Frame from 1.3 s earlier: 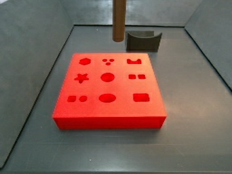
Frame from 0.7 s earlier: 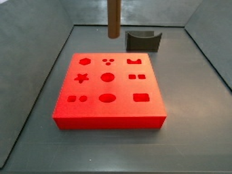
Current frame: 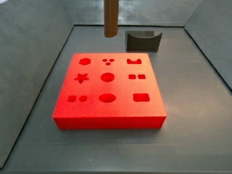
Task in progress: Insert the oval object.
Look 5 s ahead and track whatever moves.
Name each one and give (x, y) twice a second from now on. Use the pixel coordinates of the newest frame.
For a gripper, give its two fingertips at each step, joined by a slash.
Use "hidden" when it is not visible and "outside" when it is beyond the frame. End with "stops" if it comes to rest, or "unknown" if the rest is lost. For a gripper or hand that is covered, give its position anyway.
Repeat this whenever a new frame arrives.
brown oval peg: (111, 8) (110, 10) (109, 13) (109, 17) (109, 29) (108, 38) (107, 48) (107, 53) (107, 58) (108, 61) (109, 64)
gripper: outside outside outside outside (110, 11)/(109, 3) (105, 23)/(105, 14) (106, 34)/(106, 24) (106, 41)/(106, 30) (106, 47)/(106, 36) (113, 54)/(113, 42) (109, 57)/(108, 46)

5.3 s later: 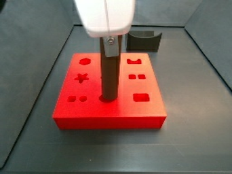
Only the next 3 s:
brown oval peg: (110, 66) (108, 68) (109, 67) (108, 69) (105, 74) (107, 84) (108, 94)
gripper: (111, 55)/(110, 44) (108, 57)/(107, 46) (110, 55)/(108, 44) (106, 58)/(103, 47) (104, 65)/(101, 54) (107, 77)/(104, 65) (107, 87)/(104, 74)

